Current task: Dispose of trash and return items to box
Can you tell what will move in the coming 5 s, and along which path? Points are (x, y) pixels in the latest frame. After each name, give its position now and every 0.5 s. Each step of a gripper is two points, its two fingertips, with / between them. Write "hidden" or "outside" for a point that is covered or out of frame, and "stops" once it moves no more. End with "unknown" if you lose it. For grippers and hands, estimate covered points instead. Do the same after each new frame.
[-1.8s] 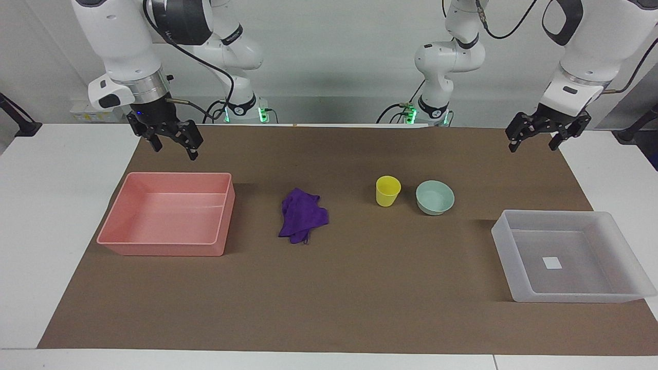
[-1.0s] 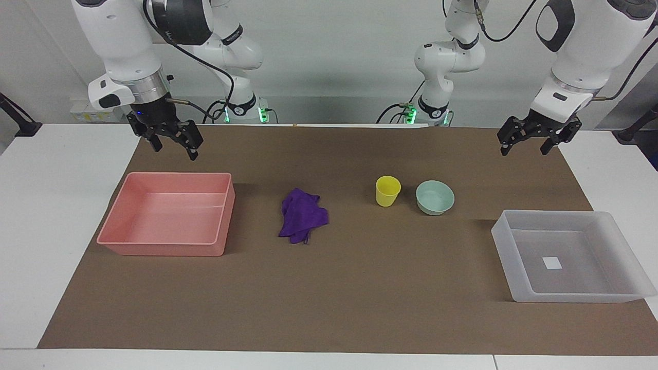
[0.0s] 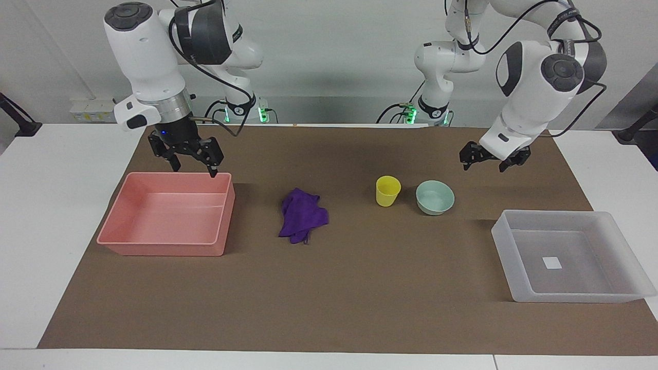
purple cloth: (302, 216) (302, 216) (302, 216) (302, 218) (300, 222) (296, 226) (261, 210) (196, 195) (184, 205) (189, 219) (189, 219)
pale green bowl: (435, 197) (435, 197) (435, 197) (448, 197) (482, 196) (530, 199) (535, 233) (536, 247) stops
robot's left gripper: (455, 179)/(486, 181) (436, 194)/(463, 196) (445, 202)/(451, 202) (455, 205)/(456, 205) (495, 198)/(496, 198) (566, 214)/(567, 214) (552, 247)/(553, 247) (550, 247)/(571, 249) (508, 213)/(541, 220) (431, 195)/(462, 201) (397, 188)/(425, 194)
robot's right gripper: (190, 178)/(224, 183) (238, 199)/(269, 203) (267, 208)/(297, 208) (280, 221)/(308, 219) (287, 224)/(303, 222) (287, 221)/(290, 220) (246, 199)/(248, 200) (184, 187)/(187, 187) (170, 188)/(176, 190) (148, 173)/(177, 181) (150, 145)/(185, 153)

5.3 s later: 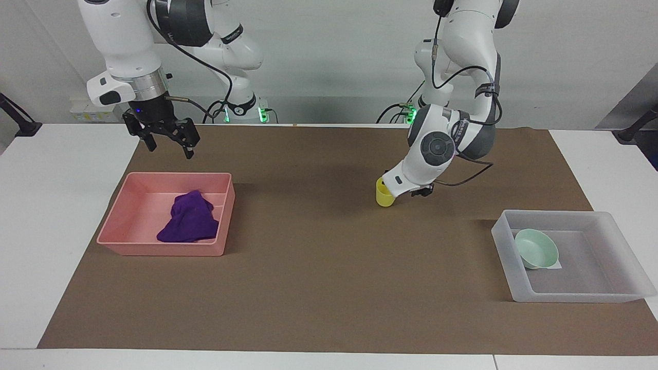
yellow cup: (388, 191) (388, 191) (411, 193) (470, 206) (529, 222) (537, 230) (536, 235) (539, 243) (541, 249) stops
robot's left gripper: (389, 188)/(413, 195) (396, 192)/(397, 193) (424, 194)/(425, 194) (515, 206)/(516, 207) (553, 224)/(554, 224) (549, 229)/(551, 229) (550, 234)/(551, 234) (543, 236)/(561, 238) (537, 219)/(571, 223) (519, 165)/(558, 170) (505, 147)/(542, 151)

